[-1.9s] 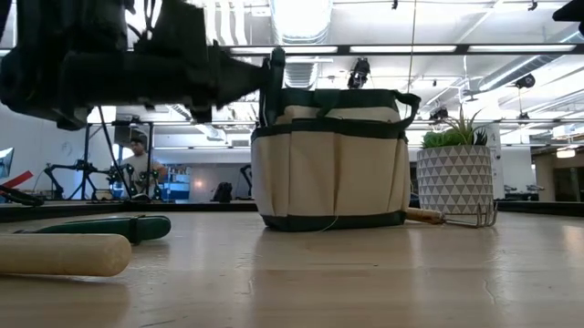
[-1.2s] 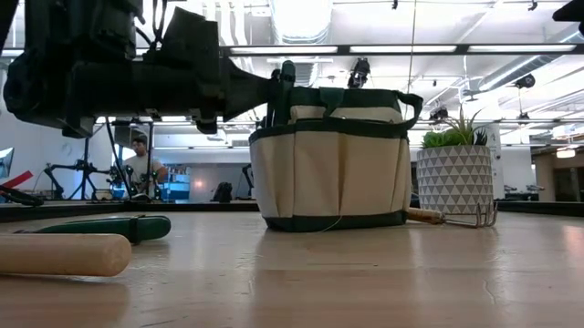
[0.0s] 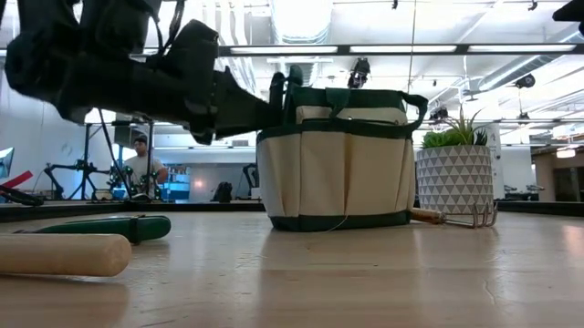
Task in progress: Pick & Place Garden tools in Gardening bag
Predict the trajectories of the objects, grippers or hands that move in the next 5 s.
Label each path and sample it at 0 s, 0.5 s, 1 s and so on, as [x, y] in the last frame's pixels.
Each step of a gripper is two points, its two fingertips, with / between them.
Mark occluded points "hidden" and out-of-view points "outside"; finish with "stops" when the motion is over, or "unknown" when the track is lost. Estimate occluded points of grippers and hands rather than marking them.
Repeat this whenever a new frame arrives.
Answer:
robot's left gripper: [277, 122]/[282, 116] [252, 128]/[253, 122] [191, 144]/[186, 131] [162, 152]/[155, 138] [133, 185]/[130, 177] [138, 188]/[135, 178] [136, 192]/[131, 182] [148, 181]/[143, 171] [160, 178]/[157, 169] [166, 177]/[164, 169] [177, 166]/[174, 156]
robot's right gripper: [556, 16]/[556, 16] [556, 16]/[556, 16] [556, 16]/[556, 16] [556, 16]/[556, 16] [556, 16]/[556, 16] [556, 16]/[556, 16] [556, 16]/[556, 16] [556, 16]/[556, 16] [554, 13]/[554, 13] outside [452, 72]/[452, 72]

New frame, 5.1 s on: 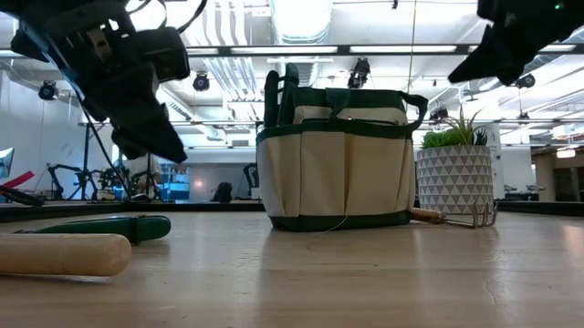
beige and green gardening bag: [336, 160] [336, 160] [336, 160] [336, 160] [336, 160] [336, 160] [329, 159] stops
dark green-handled pruners: [278, 120] [278, 120] [278, 120] [278, 120] [278, 120] [278, 120] [264, 119] [245, 117] [240, 116] [244, 119] [247, 125]
robot's left gripper: [182, 159]/[178, 149] [180, 153]/[175, 141] [185, 143]/[179, 130] [188, 139]/[181, 126] [182, 141]/[175, 127] [181, 142]/[174, 128] [181, 142]/[174, 128] [183, 139]/[176, 124] [221, 151]/[213, 137] [249, 179]/[248, 173] [255, 179]/[256, 174]
robot's right gripper: [449, 81]/[449, 81] [417, 73]/[417, 73] [413, 122]/[413, 122] [396, 148]/[396, 148] [383, 173]/[383, 173] [381, 183]/[381, 183] [381, 178]/[381, 178] [373, 168]/[373, 168] stops

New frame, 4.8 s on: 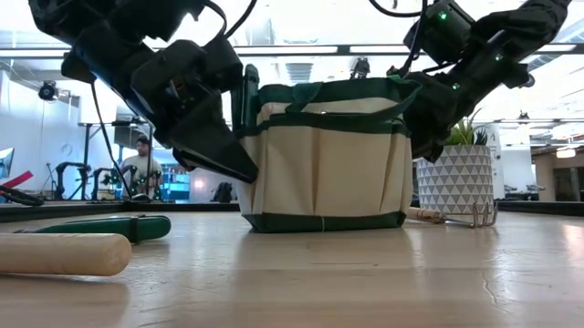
dark green-handled pruners: [245, 122] [249, 129] [254, 136] stops
robot's left gripper: [254, 178]/[254, 173] [252, 184]/[254, 181] [248, 190]/[252, 188] [240, 165]/[243, 165] [212, 176]/[215, 176] [203, 159]/[206, 157] [171, 150]/[168, 141] [138, 128]/[132, 116] [119, 163]/[114, 154] [116, 219]/[111, 218] [132, 243]/[127, 245]
robot's right gripper: [374, 168]/[374, 168] [376, 163]/[376, 163] [378, 161]/[378, 161] [378, 161]/[378, 161] [379, 163]/[379, 163] [398, 171]/[398, 171] [431, 151]/[431, 151] [444, 137]/[444, 137] stops

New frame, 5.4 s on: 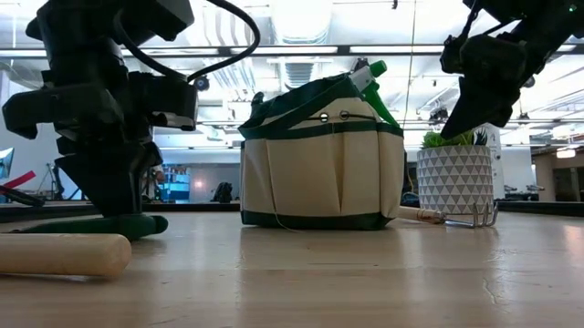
green-handled garden snips: [91, 228] [121, 165] [151, 102] [177, 35] [192, 11] [223, 12] [274, 15] [315, 18] [312, 17] stops
robot's left gripper: [130, 245]/[128, 245] [128, 245]/[126, 246] [176, 142]/[174, 141] outside outside outside outside outside outside outside outside
robot's right gripper: [442, 137]/[442, 137] [442, 137]/[442, 137] [442, 138]/[442, 138] [439, 137]/[439, 137] [429, 129]/[429, 129] [405, 101]/[405, 101] [404, 98]/[404, 98] [378, 28]/[378, 28] outside outside outside/[312, 5]

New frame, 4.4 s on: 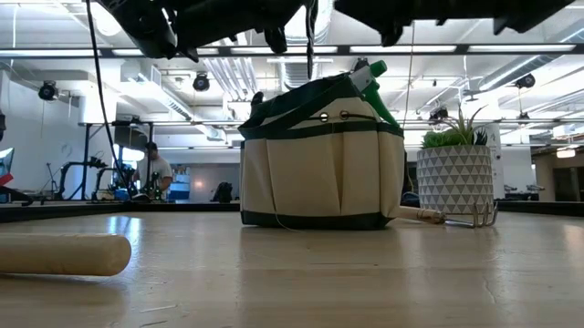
green-handled garden snips: [310, 15] [310, 15] [309, 14] [308, 14] [306, 14] [305, 17] [305, 20] [311, 18] [325, 14] [355, 19] [389, 26]
robot's left gripper: outside outside outside outside outside outside [322, 7]/outside outside [293, 10]/outside [254, 11]/outside [228, 21]/outside
robot's right gripper: outside/[333, 4] outside/[310, 5] [308, 2]/[311, 9] outside/[309, 2] [303, 4]/[304, 5] [304, 12]/[304, 13] [304, 14]/[304, 14] [310, 11]/[310, 11] [319, 6]/[319, 6] outside outside

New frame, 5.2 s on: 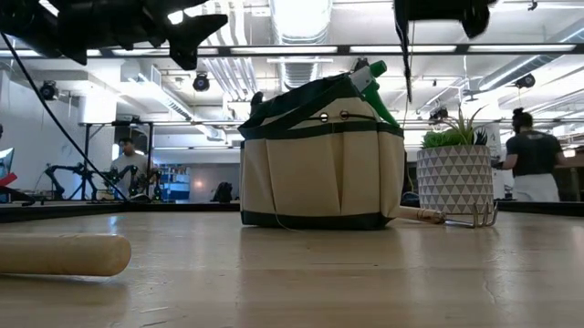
green-handled garden snips: [402, 29] [404, 38] [395, 43] [383, 58] [376, 77] [376, 94] [374, 115] [376, 123] stops
robot's right gripper: [398, 14]/[398, 15] [404, 23]/[404, 24] [383, 34]/[383, 35] [379, 48]/[379, 49] [367, 68]/[367, 69] [369, 91]/[369, 92] [370, 116]/[370, 117] [369, 126]/[369, 126] [369, 123]/[371, 128] [375, 121]/[378, 129] [380, 126]/[381, 131]

